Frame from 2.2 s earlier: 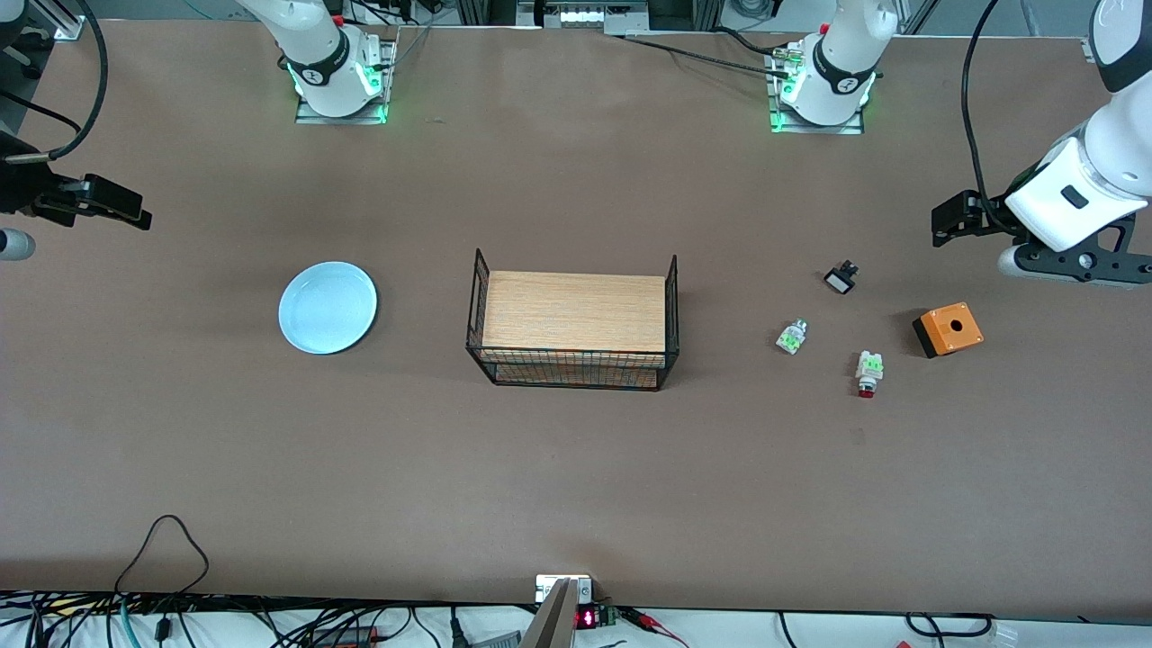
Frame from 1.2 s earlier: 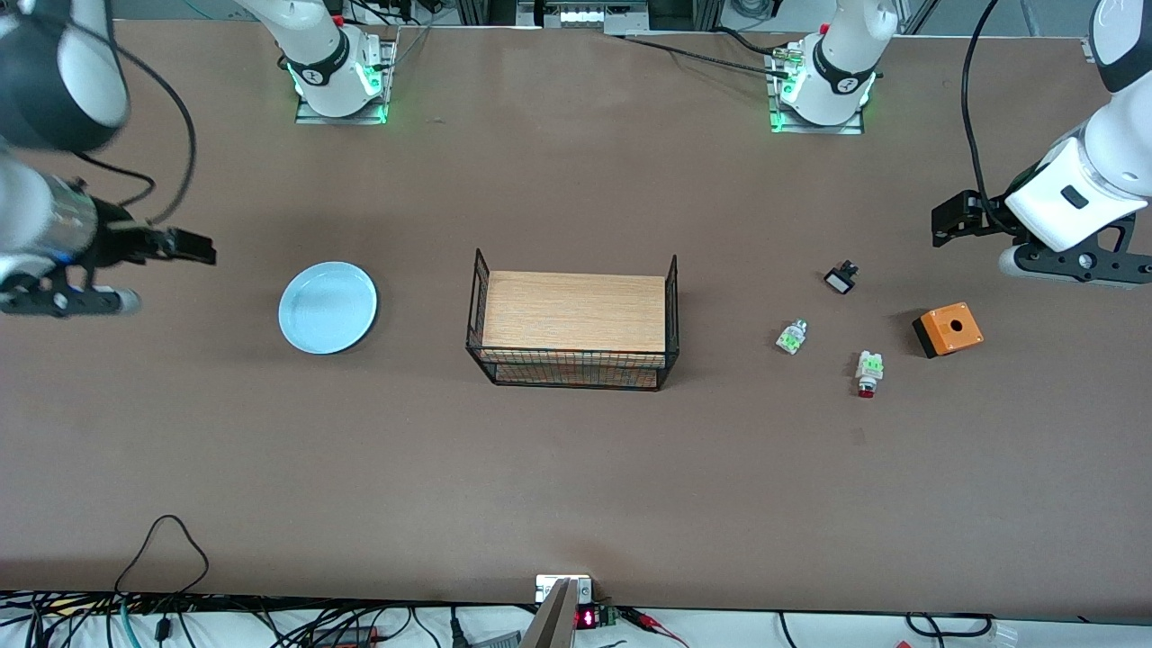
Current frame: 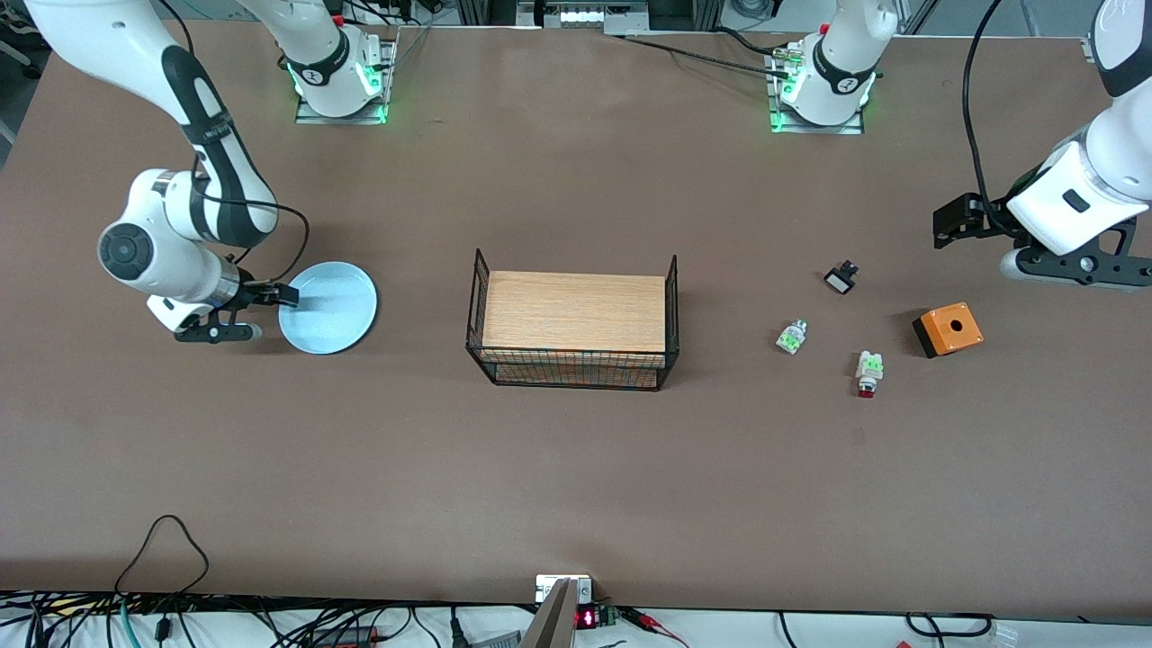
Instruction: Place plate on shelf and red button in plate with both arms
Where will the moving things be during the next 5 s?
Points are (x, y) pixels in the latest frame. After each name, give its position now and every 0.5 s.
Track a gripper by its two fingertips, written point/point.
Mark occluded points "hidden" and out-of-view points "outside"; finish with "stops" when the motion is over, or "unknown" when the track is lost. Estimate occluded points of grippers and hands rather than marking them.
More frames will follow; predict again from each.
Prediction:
light blue plate: (328, 308) (324, 305) (321, 303) (305, 288) (336, 270) (420, 258) (505, 248) (542, 269) (565, 283) (572, 294) (579, 302)
robot's right gripper: (243, 304)/(289, 303) (266, 301)/(292, 301) (274, 300)/(280, 300) (243, 280)/(247, 280) (261, 258)/(265, 258) (371, 220)/(375, 222) (458, 209)/(461, 212) (503, 221)/(507, 224) (526, 246)/(529, 249) (531, 259)/(534, 262) (518, 264)/(534, 280)

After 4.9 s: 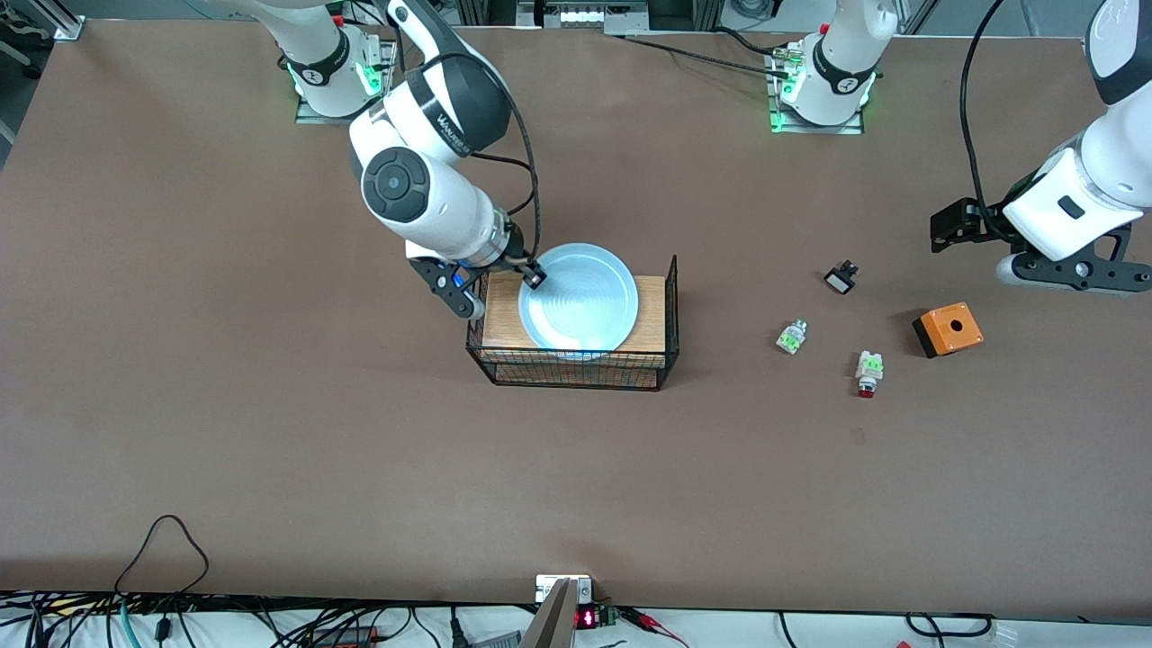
robot's left gripper: (936, 246)/(1009, 254) (936, 246)/(1008, 254) (935, 246)/(1008, 254) (938, 246)/(1010, 254) (937, 248)/(1009, 255) (936, 242)/(1007, 249) (913, 254)/(978, 261) (866, 340)/(922, 347) (844, 363)/(892, 369) (856, 368)/(878, 371) (866, 372)/(888, 375)
robot's right gripper: (526, 263)/(534, 271) (490, 263)/(527, 296) (405, 249)/(458, 276) (209, 271)/(271, 288) (84, 273)/(154, 276) (83, 246)/(152, 249) (78, 229)/(147, 231) stops

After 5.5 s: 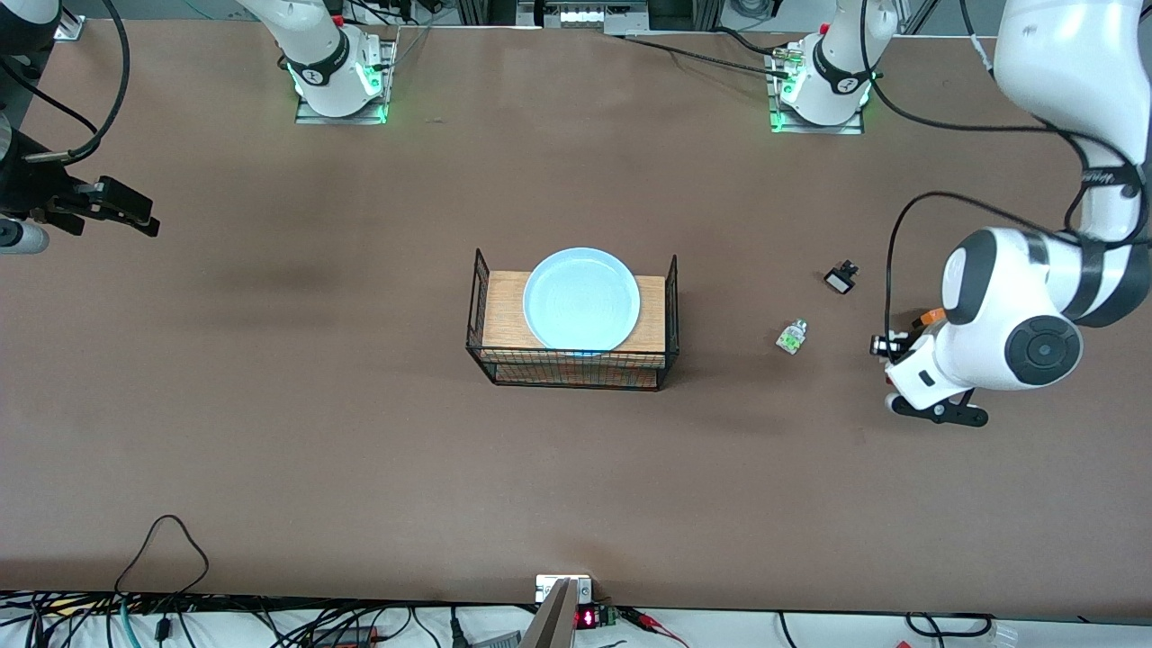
red push button: (891, 356) (816, 308) (741, 259) hidden hidden hidden (576, 286) stops
robot's left gripper: (880, 349)/(905, 353) (860, 323)/(886, 330) (755, 268)/(782, 274) (638, 243)/(666, 245) (577, 269)/(602, 269) (562, 280)/(585, 281) (549, 278)/(602, 280) (640, 258)/(705, 252) (764, 270)/(834, 267) (881, 270)/(957, 275) (955, 239)/(1033, 242)

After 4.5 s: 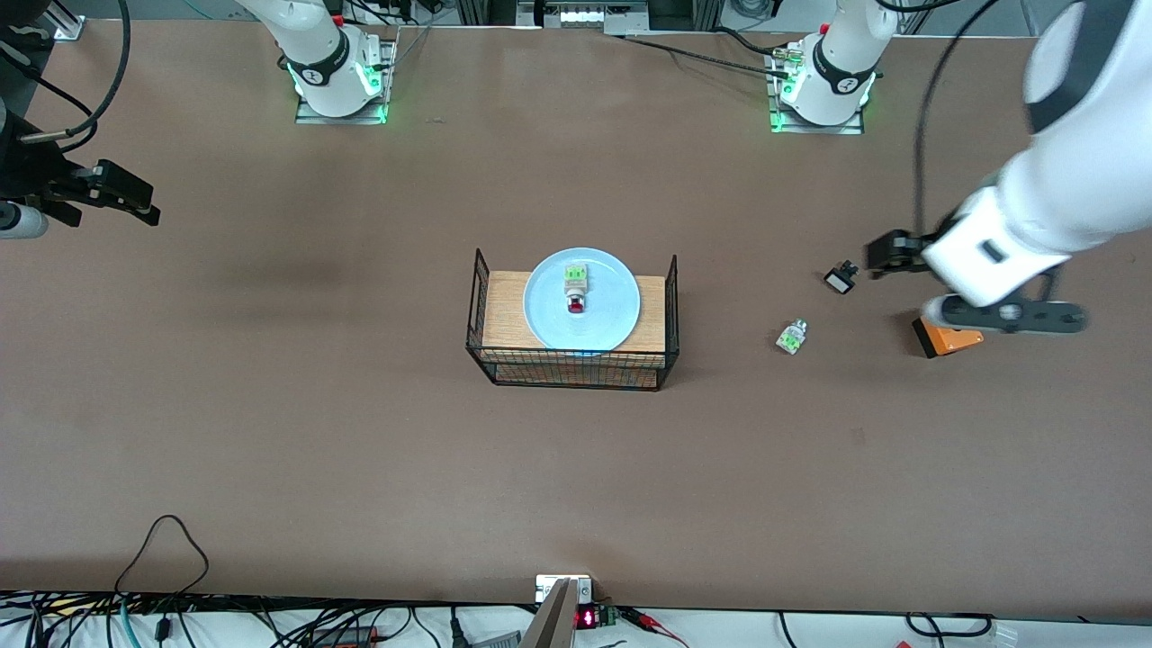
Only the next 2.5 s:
robot's left gripper: (878, 271)/(953, 276) (955, 240)/(1032, 243) (946, 235)/(1020, 239) stops

